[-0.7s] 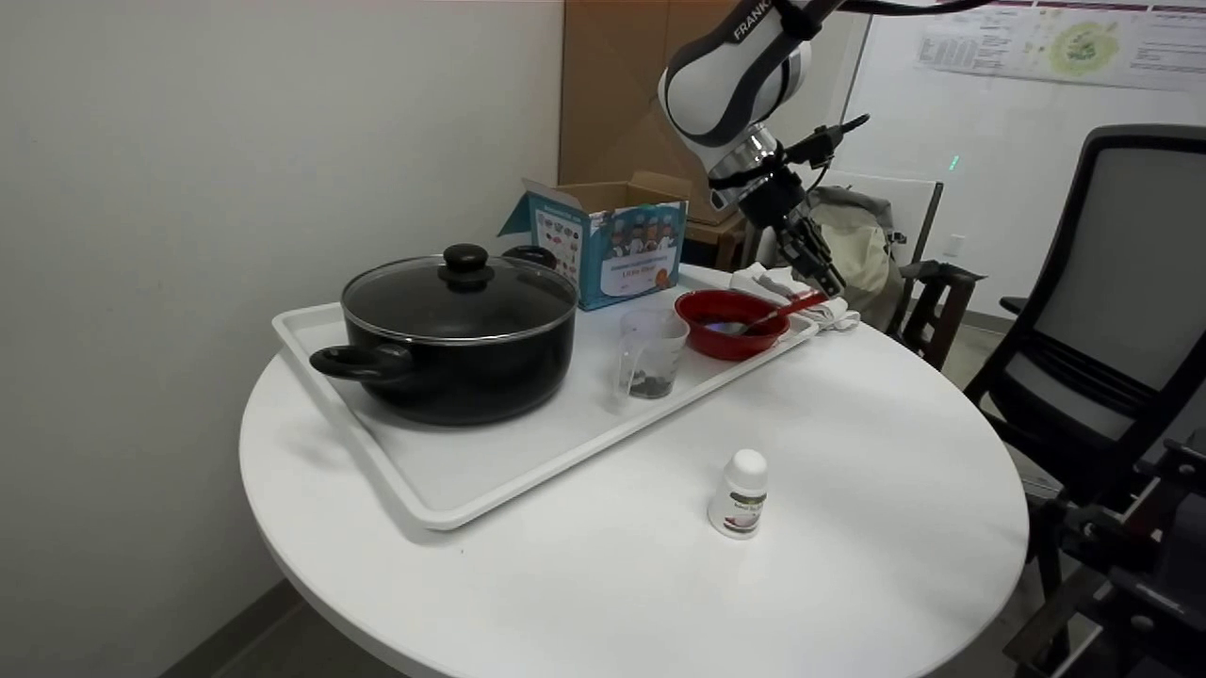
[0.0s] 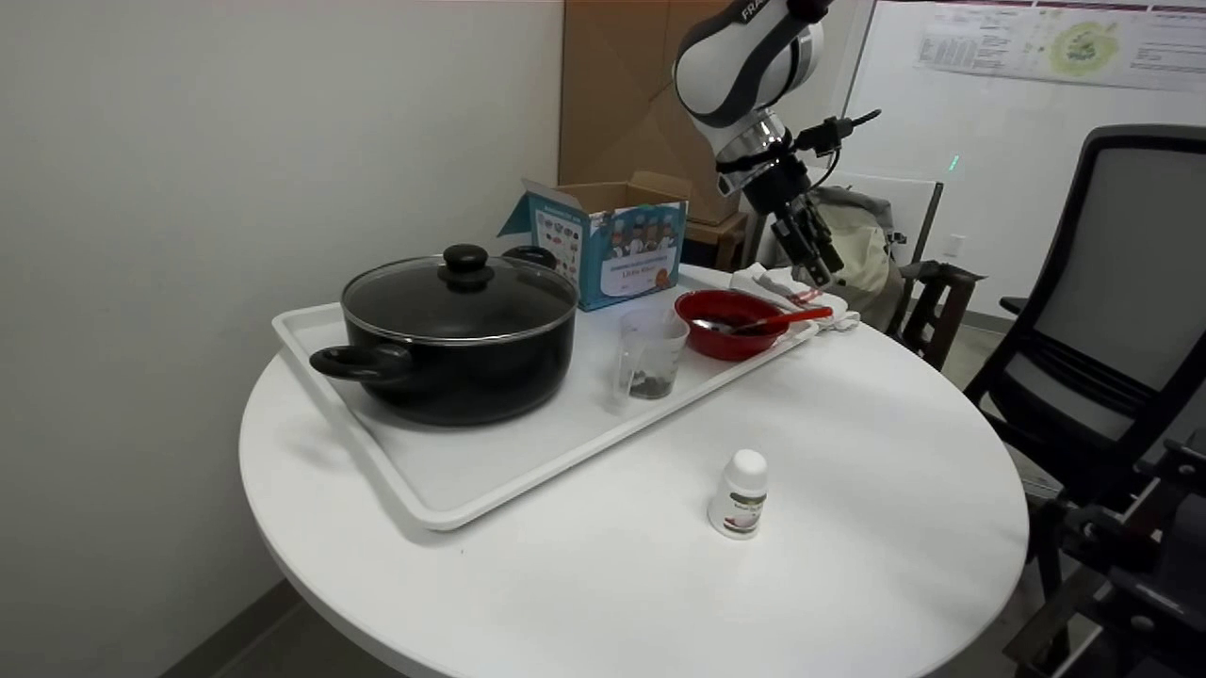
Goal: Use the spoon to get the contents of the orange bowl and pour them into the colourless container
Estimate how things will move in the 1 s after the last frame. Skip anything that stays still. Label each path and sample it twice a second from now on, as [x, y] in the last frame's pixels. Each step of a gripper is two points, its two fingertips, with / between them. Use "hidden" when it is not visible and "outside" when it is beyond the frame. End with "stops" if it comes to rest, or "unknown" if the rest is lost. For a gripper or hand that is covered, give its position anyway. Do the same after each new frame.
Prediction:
gripper: [840, 270]/[831, 286] [824, 182]/[802, 193] [847, 86]/[815, 94]

